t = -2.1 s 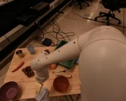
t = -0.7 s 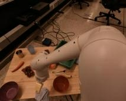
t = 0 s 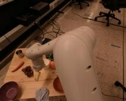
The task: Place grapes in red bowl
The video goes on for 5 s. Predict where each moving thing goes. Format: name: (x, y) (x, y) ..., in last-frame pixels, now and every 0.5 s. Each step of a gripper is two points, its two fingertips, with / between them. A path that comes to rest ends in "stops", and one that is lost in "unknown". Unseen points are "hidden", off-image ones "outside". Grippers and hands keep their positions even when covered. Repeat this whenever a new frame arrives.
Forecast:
bunch of dark grapes: (29, 72) (29, 72) (29, 72) (29, 72) (29, 72) (29, 72) (29, 71) (29, 71) (30, 71) (31, 72) (32, 72)
robot's right gripper: (37, 80)/(43, 68) (30, 75)/(35, 63) (28, 76)/(33, 64) (30, 74)/(34, 62) (29, 72)/(33, 61) (29, 72)/(33, 61) (24, 72)/(27, 61) (20, 76)/(23, 65) (22, 79)/(26, 67) (24, 78)/(28, 68) (26, 73)/(27, 71)

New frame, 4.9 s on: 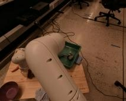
bunch of dark grapes: (31, 72) (34, 71) (39, 70) (39, 67) (39, 64) (37, 65) (36, 69) (40, 70) (44, 72) (51, 75) (54, 76)
robot's right gripper: (26, 75)/(27, 71) (30, 68)/(31, 67) (36, 65)/(36, 65) (37, 62)/(37, 61) (36, 59)/(36, 59) (34, 60)/(34, 59) (32, 64)/(32, 63) (36, 66)/(36, 65) (40, 67)/(40, 66) (47, 69)/(47, 68) (51, 69)/(51, 69)

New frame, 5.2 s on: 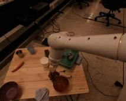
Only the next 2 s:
bunch of dark grapes: (54, 76) (57, 81) (59, 85) (59, 86) (61, 85)
robot's right gripper: (50, 70)/(51, 69) (53, 76)/(53, 75) (56, 79)/(56, 78) (56, 80)/(56, 80) (56, 81)/(57, 77)

